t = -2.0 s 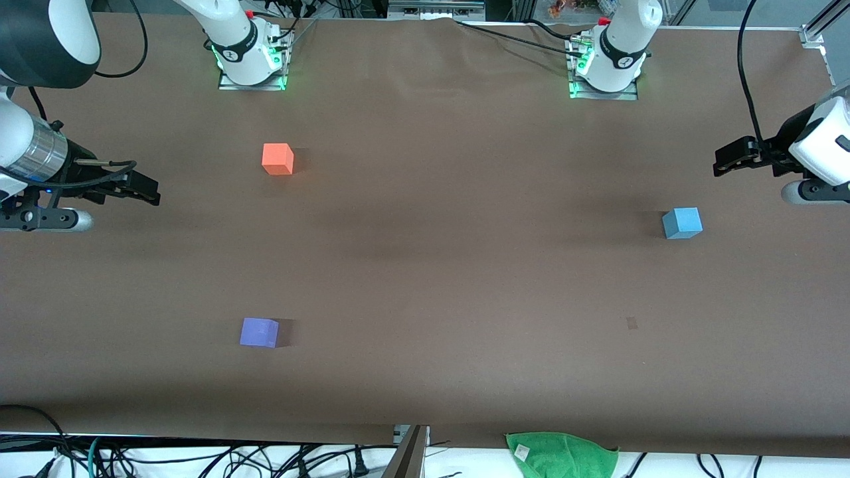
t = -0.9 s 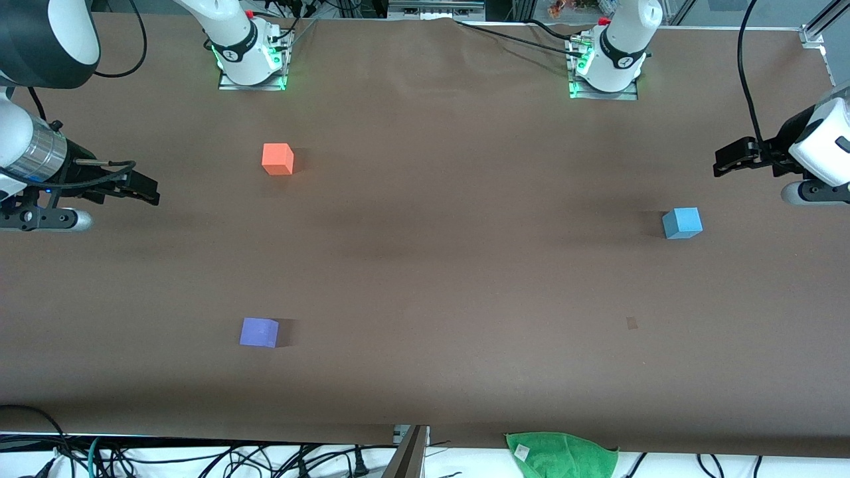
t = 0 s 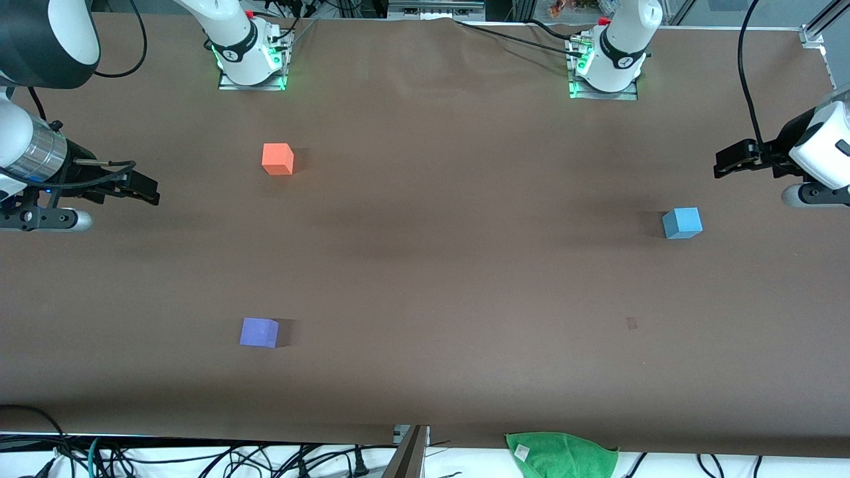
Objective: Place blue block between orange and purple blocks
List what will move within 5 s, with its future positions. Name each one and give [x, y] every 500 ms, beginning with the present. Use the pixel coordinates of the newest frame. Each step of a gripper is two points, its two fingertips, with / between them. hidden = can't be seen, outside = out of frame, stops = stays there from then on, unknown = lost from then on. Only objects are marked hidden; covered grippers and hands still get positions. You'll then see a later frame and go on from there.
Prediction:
robot's left gripper: [718, 172]/[772, 171] [718, 174]/[772, 173] [743, 191]/[793, 186] [741, 215]/[785, 215] [696, 232]/[734, 232] [683, 233]/[718, 233] [675, 227]/[709, 227] [672, 225]/[706, 225] [675, 224]/[701, 224] [679, 224]/[698, 224] [678, 228]/[696, 229]

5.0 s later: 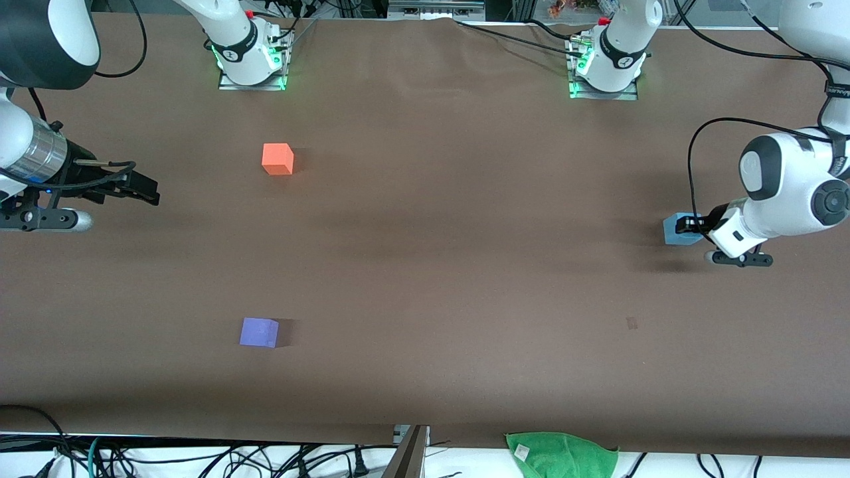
light blue block: [683, 228] [642, 244] [562, 244] [478, 243] [453, 245] stops
robot's left gripper: [678, 229]/[696, 231] [642, 246]/[664, 250] [565, 241]/[588, 244] [468, 236]/[490, 237] [439, 242]/[461, 244] [439, 243]/[460, 243] [439, 243]/[462, 242] [432, 250]/[467, 248] [469, 272]/[506, 265] [537, 300]/[574, 287] [613, 290]/[652, 282]
robot's right gripper: [106, 199]/[155, 200] [106, 199]/[155, 200] [106, 199]/[155, 200] [106, 199]/[155, 200] [105, 199]/[155, 201] [105, 199]/[155, 201] [105, 199]/[154, 200] [105, 199]/[154, 200] [108, 202]/[157, 204] [143, 207]/[191, 205] [223, 216]/[269, 207]

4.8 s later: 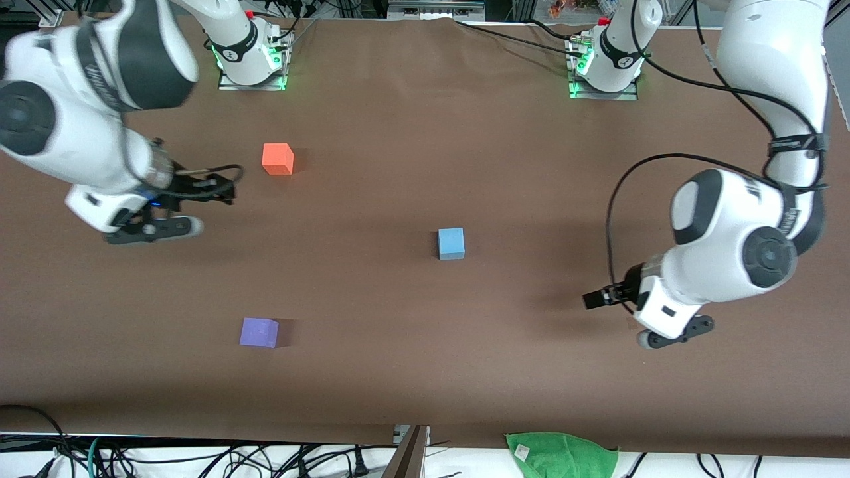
light blue block: [452, 243] [452, 243] [452, 243] [452, 243] [452, 243] [452, 244] [442, 252] [400, 263] [330, 265] [273, 249] [276, 247]
robot's left gripper: [586, 300]/[624, 290] [653, 270]/[696, 264] [696, 209]/[750, 205] [707, 183]/[761, 177] [701, 170]/[754, 169] [708, 172]/[760, 171] [714, 174]/[766, 172] [711, 178]/[758, 176] [713, 179]/[761, 177] stops
robot's right gripper: [181, 207]/[228, 201] [304, 232]/[346, 222] [400, 236]/[438, 236] [429, 234]/[464, 238] [434, 235]/[469, 238] [440, 236]/[467, 238] [438, 242]/[461, 244] [391, 259]/[417, 261] [311, 251]/[337, 250] [259, 246]/[283, 244] [262, 244]/[286, 244]

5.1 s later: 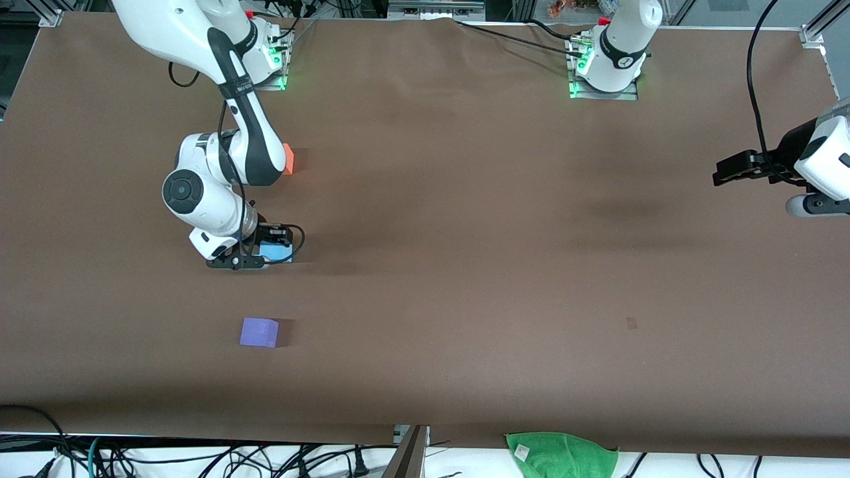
robot's right gripper: [263, 243]/[286, 243] [257, 237]/[281, 239] [251, 236]/[283, 237] [240, 237]/[274, 238] [229, 239]/[247, 238] [240, 237]/[245, 237] [240, 237]/[247, 237] [241, 237]/[248, 237] [244, 237]/[251, 237] [243, 238]/[252, 237] [226, 245]/[251, 243]

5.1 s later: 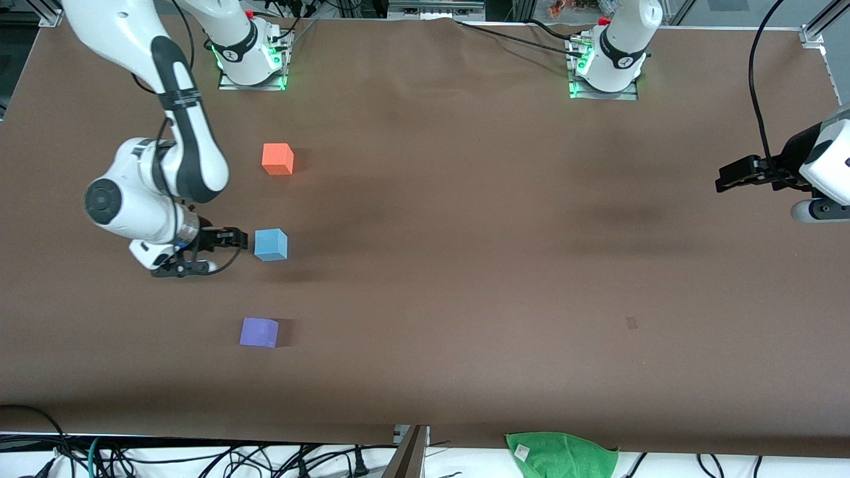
robot's right gripper: [214, 247]/[244, 245] [194, 245]/[228, 239] [162, 208]/[204, 200] [111, 169]/[160, 158] [95, 157]/[146, 144] [129, 174]/[178, 160] [114, 188]/[164, 176] [104, 180]/[153, 168] [100, 185]/[151, 173] stops

